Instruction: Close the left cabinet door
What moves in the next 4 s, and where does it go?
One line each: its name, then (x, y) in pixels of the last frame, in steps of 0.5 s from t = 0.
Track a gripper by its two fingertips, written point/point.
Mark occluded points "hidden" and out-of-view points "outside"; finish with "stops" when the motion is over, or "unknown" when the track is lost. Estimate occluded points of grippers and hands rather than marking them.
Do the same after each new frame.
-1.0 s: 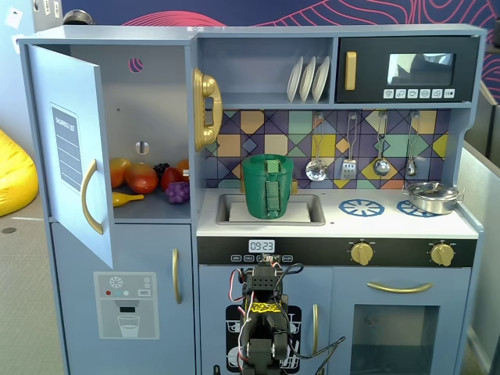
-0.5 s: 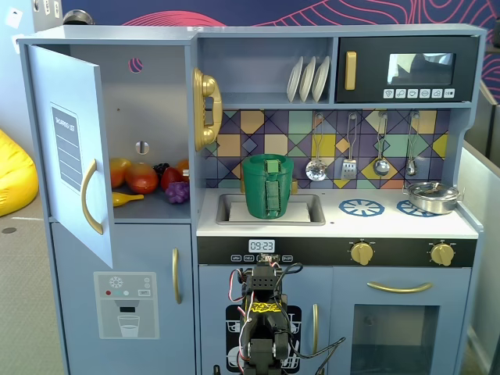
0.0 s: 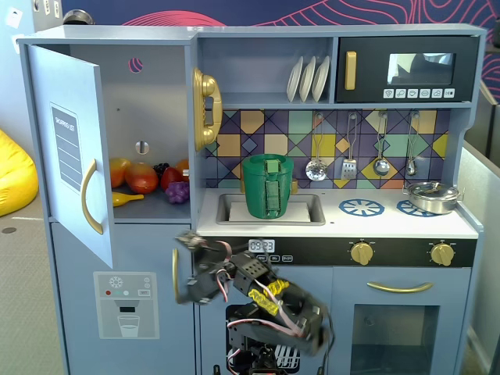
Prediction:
blue cabinet door with shopping list: (71, 148) (73, 148) (73, 148) (85, 145) (105, 138) (112, 133) stops
black robot gripper: (179, 294)/(177, 303) (90, 295)/(87, 305) (51, 274)/(48, 285) (61, 245)/(58, 257) (114, 208)/(107, 217) (164, 211)/(157, 220) (205, 249)/(203, 259) (235, 272)/(234, 281) (265, 294)/(265, 304)

